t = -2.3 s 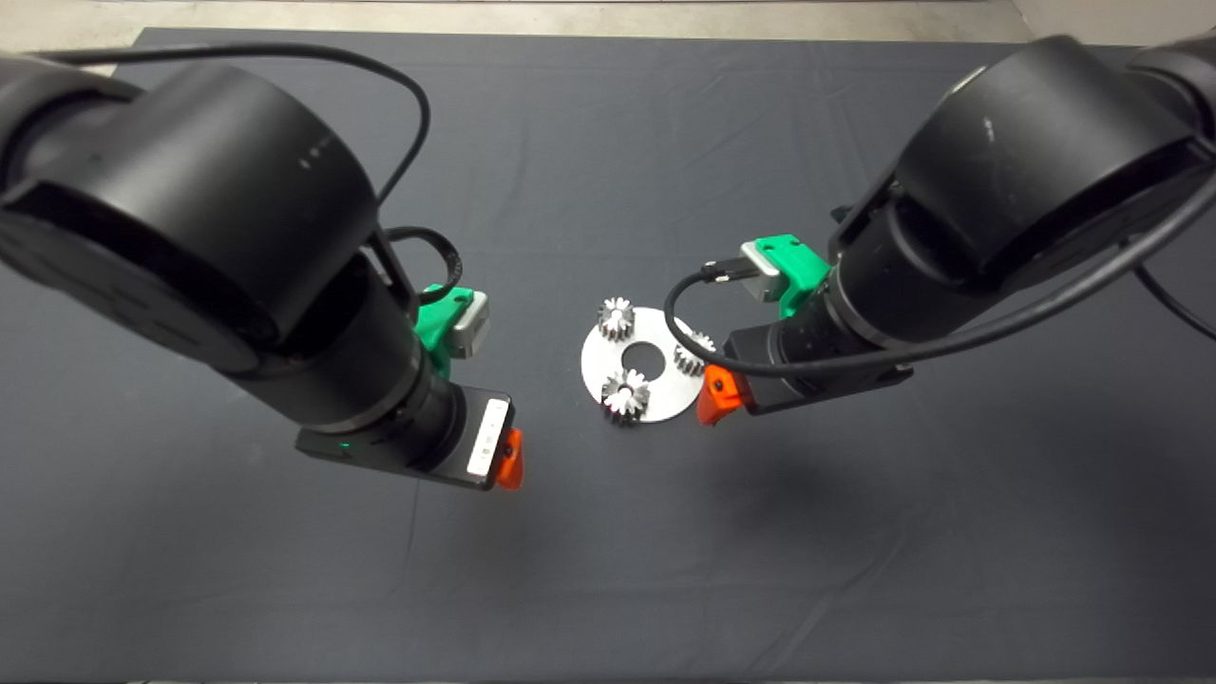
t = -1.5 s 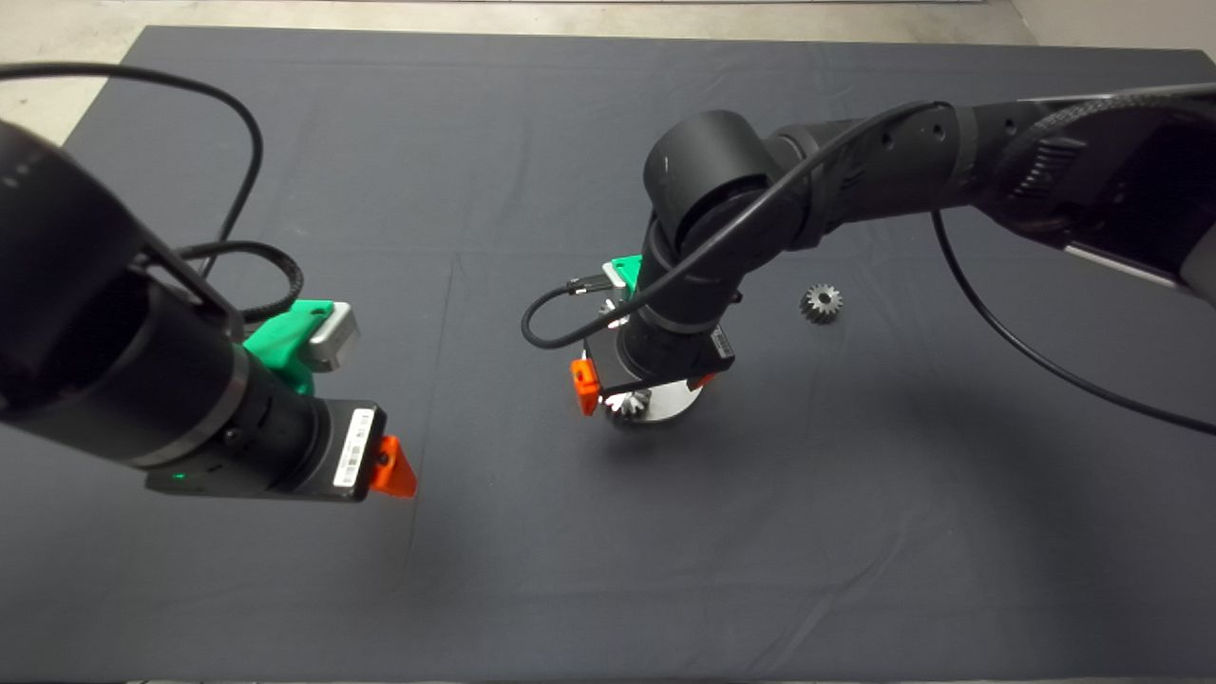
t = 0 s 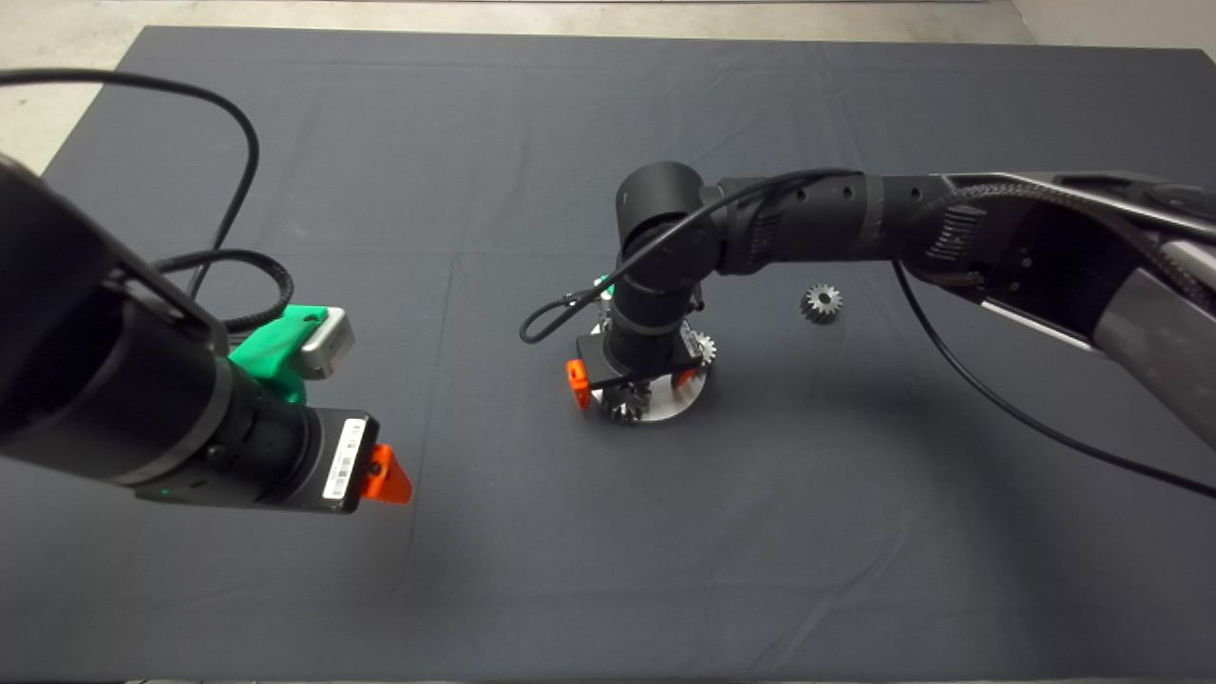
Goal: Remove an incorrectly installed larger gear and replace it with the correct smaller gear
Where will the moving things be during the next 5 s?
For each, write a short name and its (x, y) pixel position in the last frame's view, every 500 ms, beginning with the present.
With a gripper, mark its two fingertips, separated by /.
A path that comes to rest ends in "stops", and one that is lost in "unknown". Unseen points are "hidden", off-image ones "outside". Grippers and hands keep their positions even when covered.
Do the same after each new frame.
large metal gear: (625, 397) (625, 397) (625, 397) (625, 397) (625, 397) (625, 397) (625, 397) (626, 330) (680, 274) (812, 300) (917, 344)
robot's left gripper: (286, 493)/(397, 494) (287, 492)/(398, 493) (288, 491)/(398, 492) (288, 490)/(398, 492) (289, 490)/(399, 492) (289, 490)/(399, 492) (290, 489)/(400, 491) (296, 488)/(405, 491) (318, 475)/(425, 480) (335, 471)/(441, 479) (363, 463)/(468, 476)
robot's right gripper: (589, 402)/(669, 385) (588, 408)/(668, 391) (588, 408)/(668, 391) (592, 409)/(660, 394) (598, 408)/(654, 396) (604, 407)/(648, 397) (605, 406)/(646, 397) (601, 372)/(642, 362) (618, 262)/(664, 250) (820, 299)/(865, 298) (893, 345)/(939, 348)

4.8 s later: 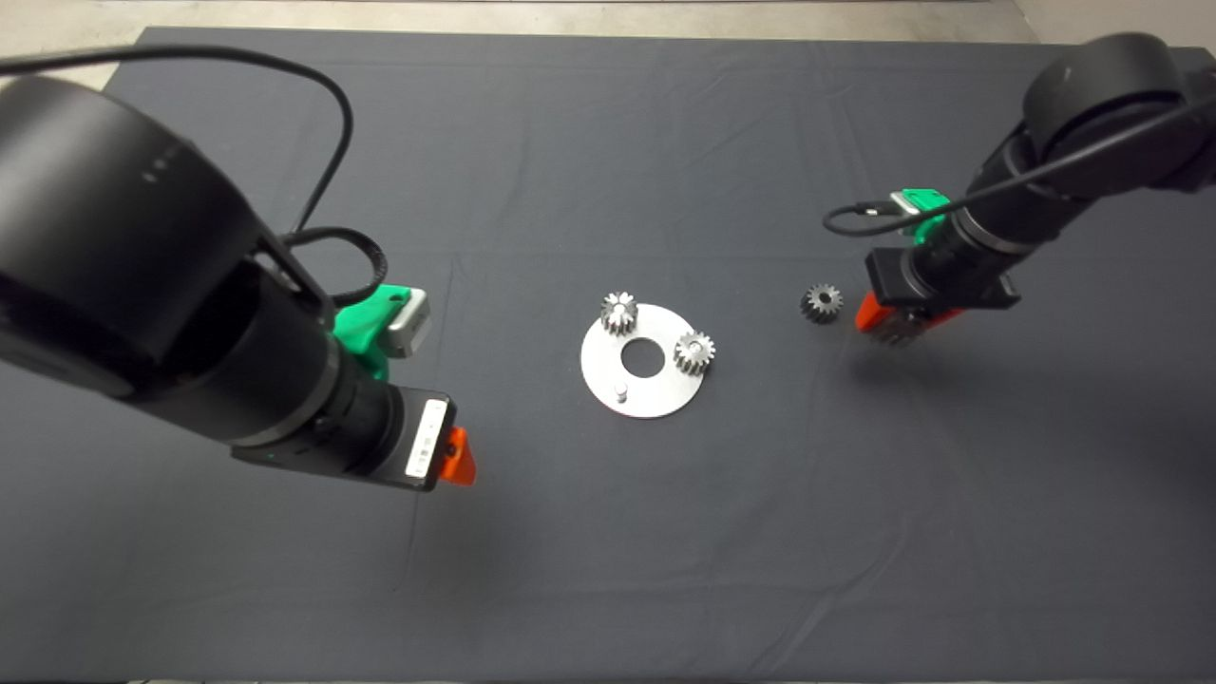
large metal gear: (899, 323) (929, 367) (901, 380) stops
robot's right gripper: (864, 322)/(909, 323) (905, 373)/(952, 376) (900, 382)/(954, 385) (861, 358)/(921, 359) (820, 257)/(883, 256) (814, 273)/(875, 271) (810, 302)/(869, 300) (809, 306)/(867, 303) (802, 313)/(859, 308) (788, 316)/(843, 308) (788, 314)/(842, 306)

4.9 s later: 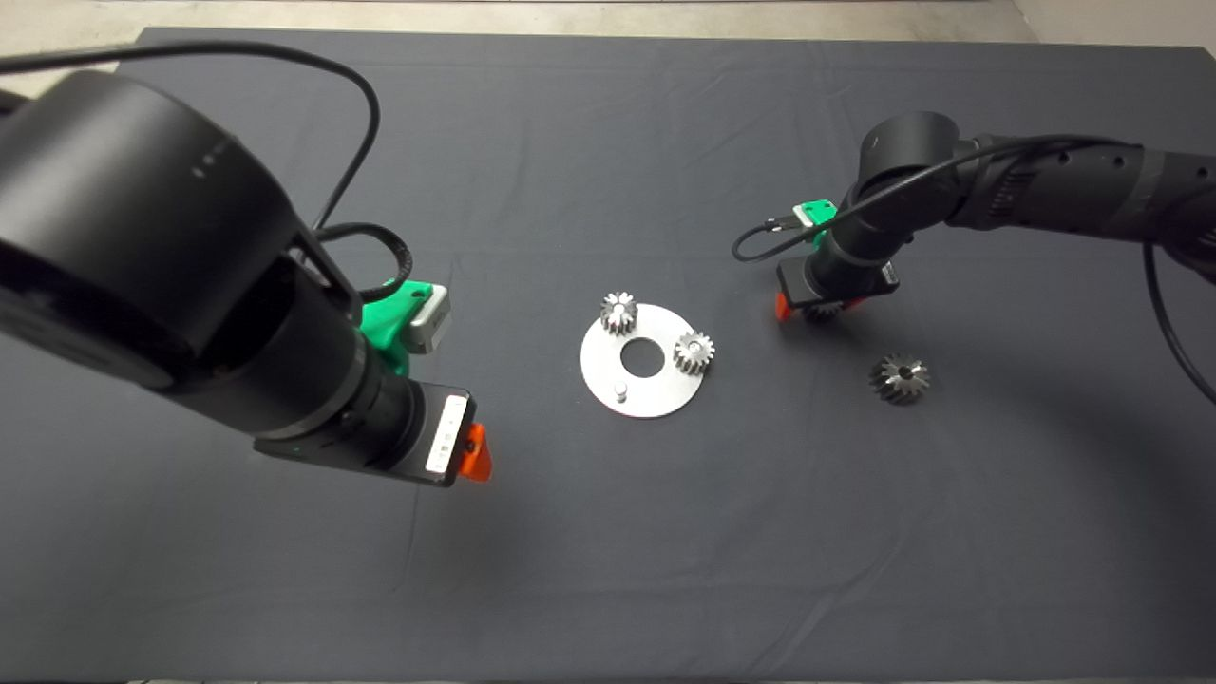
small metal gear: (821, 304) (821, 304) (821, 304) (821, 304) (823, 303) (825, 302) (825, 302) (826, 302) (821, 303) (829, 201) (813, 215)
robot's right gripper: (788, 315)/(842, 306) (804, 309)/(859, 301) (798, 309)/(853, 305) (789, 315)/(844, 312) (798, 312)/(854, 311) (807, 309)/(863, 308) (808, 309)/(853, 308) (810, 309)/(845, 309) (808, 311)/(839, 310) (818, 177)/(854, 176) (786, 224)/(821, 222)

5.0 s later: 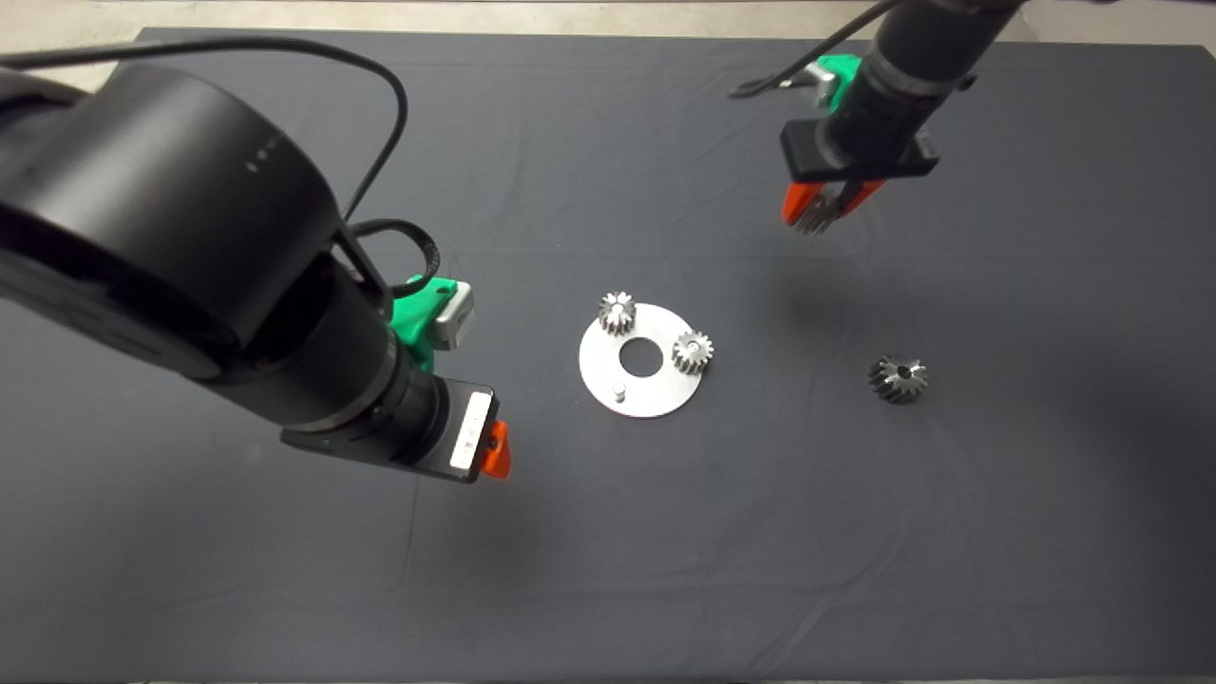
small metal gear: (813, 215) (697, 248) (659, 289) (645, 332) (638, 364) (636, 372) (636, 376) (637, 374) (640, 367) (635, 372) (630, 376)
robot's right gripper: (786, 224)/(821, 222) (680, 252)/(714, 247) (642, 296)/(675, 290) (626, 338)/(659, 330) (621, 372)/(653, 365) (620, 377)/(652, 370) (620, 382)/(652, 375) (621, 379)/(651, 372) (623, 371)/(652, 366) (616, 384)/(645, 377) (613, 385)/(643, 377)

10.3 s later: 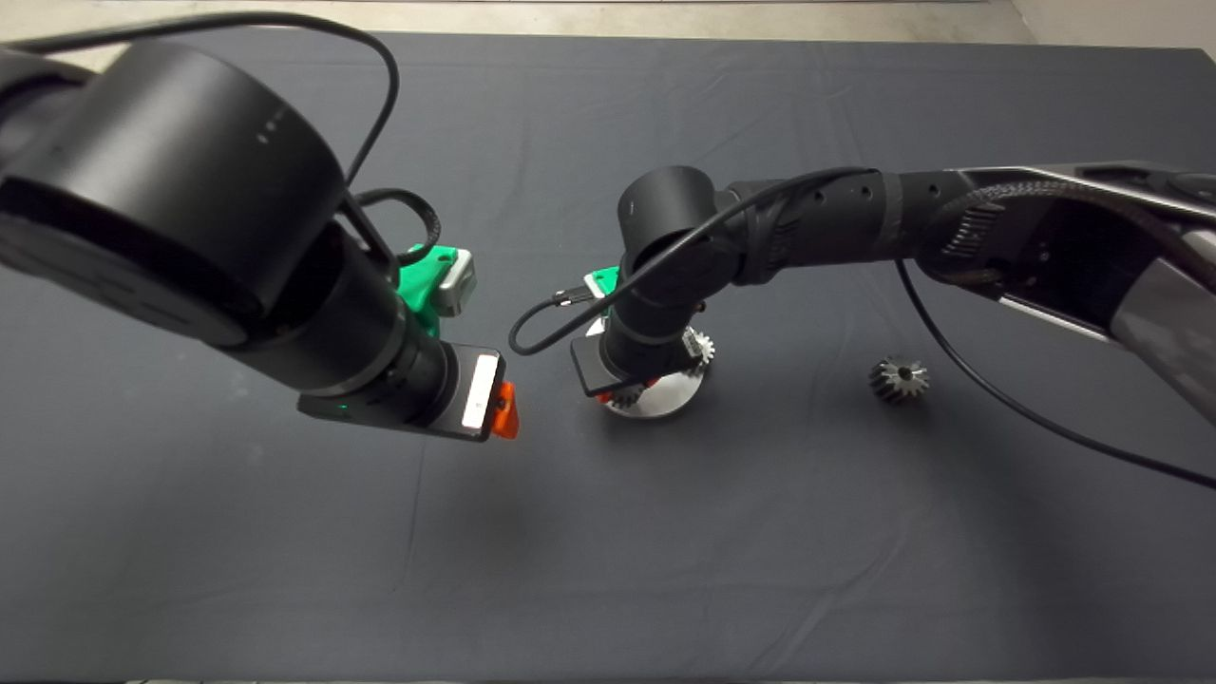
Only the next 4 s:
robot's left gripper: (404, 419)/(505, 428) (404, 419)/(505, 429) (405, 420)/(506, 429) (405, 417)/(506, 426) (403, 418)/(504, 426) (387, 450)/(491, 464) (385, 491)/(493, 504) (337, 558)/(456, 554) (330, 553)/(449, 551)
robot's right gripper: (609, 395)/(639, 387) (607, 394)/(640, 386) (604, 398)/(638, 388) (595, 381)/(644, 367) (593, 328)/(657, 308) (696, 383)/(787, 346) (790, 397)/(901, 351) (823, 438)/(937, 391) (829, 467)/(943, 422)

